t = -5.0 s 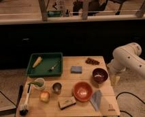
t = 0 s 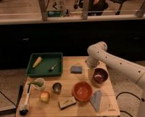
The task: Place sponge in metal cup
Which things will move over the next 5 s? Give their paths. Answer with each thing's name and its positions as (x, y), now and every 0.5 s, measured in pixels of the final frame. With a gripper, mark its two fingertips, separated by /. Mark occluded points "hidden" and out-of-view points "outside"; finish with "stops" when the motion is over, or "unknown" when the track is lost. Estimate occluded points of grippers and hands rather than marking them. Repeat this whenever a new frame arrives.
robot's right gripper: (90, 78)/(87, 64) (88, 77)/(85, 64) (87, 76)/(84, 64) (86, 75)/(83, 64) (85, 75)/(82, 64) (84, 75)/(81, 64) (83, 76)/(80, 65) (83, 77)/(80, 66) (84, 77)/(81, 66) stops

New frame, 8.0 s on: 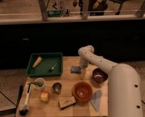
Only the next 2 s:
robot's right gripper: (83, 78)/(80, 67) (80, 77)/(77, 66) (77, 75)/(75, 67) (76, 72)/(75, 71) (77, 71)/(77, 71)

